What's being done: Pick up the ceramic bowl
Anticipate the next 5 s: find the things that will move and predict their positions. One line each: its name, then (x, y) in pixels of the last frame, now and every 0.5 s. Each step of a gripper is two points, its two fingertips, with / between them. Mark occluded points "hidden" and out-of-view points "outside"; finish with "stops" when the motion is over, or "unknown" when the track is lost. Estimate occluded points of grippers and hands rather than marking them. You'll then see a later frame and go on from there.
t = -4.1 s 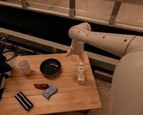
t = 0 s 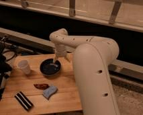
robot's right gripper: (55, 63)/(69, 62) (54, 65)/(67, 63) (53, 66)/(66, 64) (52, 68)/(66, 66) (55, 69)/(62, 68) (58, 69)/(59, 69) (58, 67)/(59, 66) (57, 64)/(59, 63) (57, 62)/(59, 62) (55, 61)/(61, 61) (52, 63)/(66, 62)

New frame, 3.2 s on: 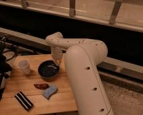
robot's right gripper: (57, 66)/(59, 66) (57, 63)/(59, 63) (57, 61)/(59, 61) (55, 61)/(64, 61) (52, 65)/(66, 64) (54, 64)/(64, 64) (52, 68)/(65, 68) (52, 72)/(65, 72) (53, 73)/(64, 74) (56, 73)/(59, 73) (57, 71)/(58, 71)

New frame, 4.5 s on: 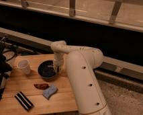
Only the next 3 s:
dark ceramic bowl: (49, 70) (48, 70) (48, 69) (48, 67) (47, 65) (47, 64) (46, 63)
robot's right gripper: (56, 73)/(59, 73) (57, 71)/(58, 71) (57, 69)/(58, 69) (57, 67)/(58, 67) (57, 65)/(58, 65) (57, 64)/(58, 64) (56, 62)/(57, 62)

